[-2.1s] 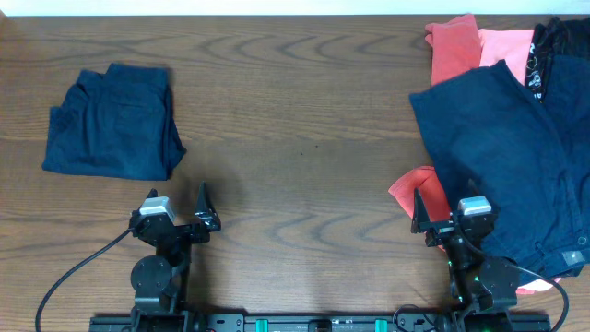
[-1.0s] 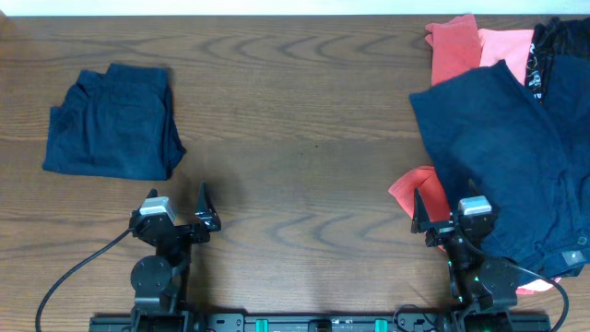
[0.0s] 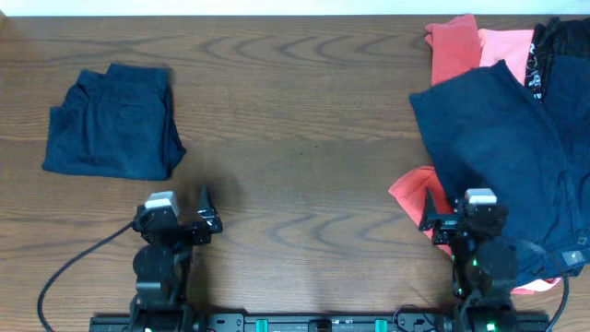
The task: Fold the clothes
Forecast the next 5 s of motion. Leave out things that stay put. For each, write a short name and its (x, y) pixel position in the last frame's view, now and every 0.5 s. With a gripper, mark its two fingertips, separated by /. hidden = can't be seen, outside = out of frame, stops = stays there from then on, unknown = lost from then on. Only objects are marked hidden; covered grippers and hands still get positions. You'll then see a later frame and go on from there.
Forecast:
navy blue shorts: (518, 164) (519, 164) (520, 163) (521, 162) (483, 151) (436, 137) (425, 136) (423, 137) (382, 142) (305, 147) (258, 146)
robot's left gripper: (160, 195)/(205, 188) (158, 185)/(206, 176) (166, 185)/(211, 177) (166, 185)/(211, 177) (165, 176)/(211, 168) (173, 174)/(216, 160) (258, 187)/(295, 179) (334, 211)/(363, 203) (320, 218)/(321, 217) (136, 144)/(170, 121) (205, 242)/(240, 213)
robot's right gripper: (429, 188)/(479, 187) (438, 159)/(488, 160) (432, 160)/(452, 160) (446, 151)/(446, 151) (376, 85)/(376, 85) (296, 132)/(335, 118) (418, 128)/(467, 132) (449, 131)/(500, 142) (449, 134)/(499, 146) (438, 136)/(486, 147) (398, 147)/(442, 152)

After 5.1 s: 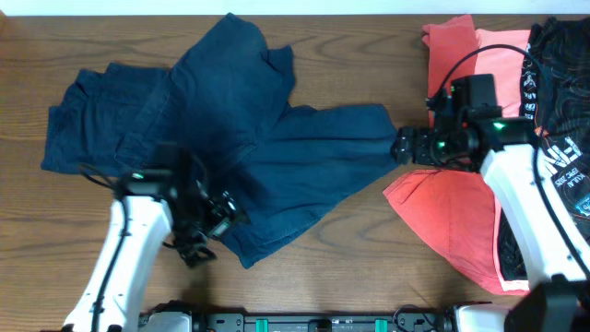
navy blue shorts: (249, 146) (248, 145) (247, 144) (247, 146) (247, 151) (248, 155) (257, 148) (266, 140) (289, 147) (290, 155) (281, 155)
robot's left gripper: (217, 254)/(251, 223) (260, 276)/(285, 242) (257, 255)/(258, 254) (239, 261)/(239, 260) (226, 268)/(227, 267) (217, 271)/(217, 270) (215, 270)/(216, 269) (224, 221)/(225, 220) (234, 221)/(235, 221) (206, 185)/(207, 184) (166, 189)/(178, 167)
robot's right gripper: (392, 150)/(435, 155) (382, 143)/(422, 151) (378, 158)/(418, 168) (373, 185)/(405, 199) (365, 185)/(387, 195) (362, 195)/(382, 205) (373, 200)/(373, 200) (415, 142)/(415, 142) (463, 122)/(463, 122) (397, 73)/(397, 73) (343, 85)/(348, 85)

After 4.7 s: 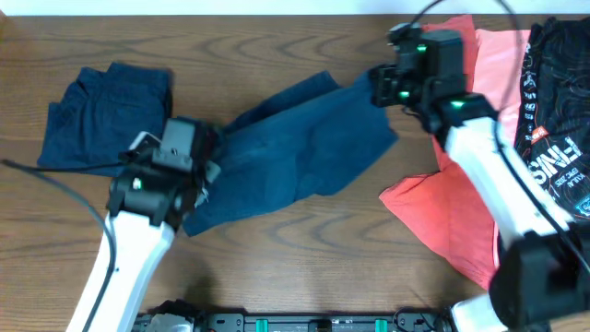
navy blue shorts: (281, 155) (280, 156) (279, 156) (281, 158) (291, 163) (302, 169) (301, 175) (285, 181) (282, 179) (300, 174) (316, 175)
robot's left gripper: (188, 175)/(189, 174) (161, 200)/(182, 165) (163, 223)/(189, 186) (179, 232)/(207, 198) (194, 212)/(225, 183) (215, 203)/(219, 199) (208, 198)/(209, 198) (214, 171)/(215, 171) (217, 170)/(218, 169) (261, 149)/(262, 149) (312, 145)/(325, 141)
robot's right gripper: (367, 73)/(367, 73) (328, 91)/(363, 87) (340, 121)/(359, 118) (362, 155)/(384, 153) (377, 145)/(410, 144) (380, 119)/(406, 117) (317, 163)/(322, 162) (240, 209)/(245, 206) (329, 161)/(341, 158) (347, 175)/(357, 172) (367, 180)/(391, 177)

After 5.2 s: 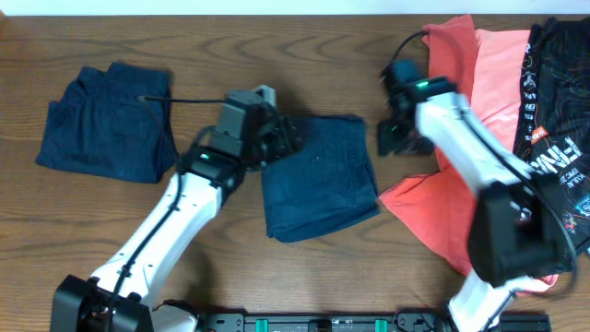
navy blue shorts: (318, 177) (318, 177) (315, 175) (251, 161) (182, 145) (121, 132) stops
robot's left gripper: (283, 135)/(301, 128) (255, 148)/(283, 133) (278, 138)/(279, 137) (117, 57)/(117, 56) (48, 143)/(64, 103) (186, 131)/(224, 116) (201, 188)/(247, 187) (160, 218)/(212, 217) (147, 232)/(200, 232) stops
robot's right gripper: (387, 145)/(413, 146) (337, 163)/(360, 158) (336, 176)/(358, 172) (348, 172)/(371, 169) (346, 170)/(371, 168) (356, 146)/(385, 148) (412, 152)/(444, 160) (418, 165)/(469, 168) (423, 213)/(473, 217) (430, 203)/(482, 207) (432, 181)/(483, 181)

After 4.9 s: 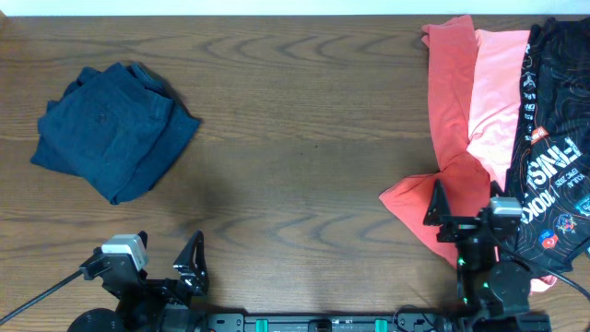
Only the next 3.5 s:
robot's left gripper: (148, 232)/(200, 232) (148, 232)/(200, 232) (148, 232)/(200, 232) (137, 239)/(191, 234) (149, 192)/(199, 187) (154, 190)/(203, 185) stops
robot's right gripper: (436, 180)/(488, 181) (425, 185)/(476, 183) stops

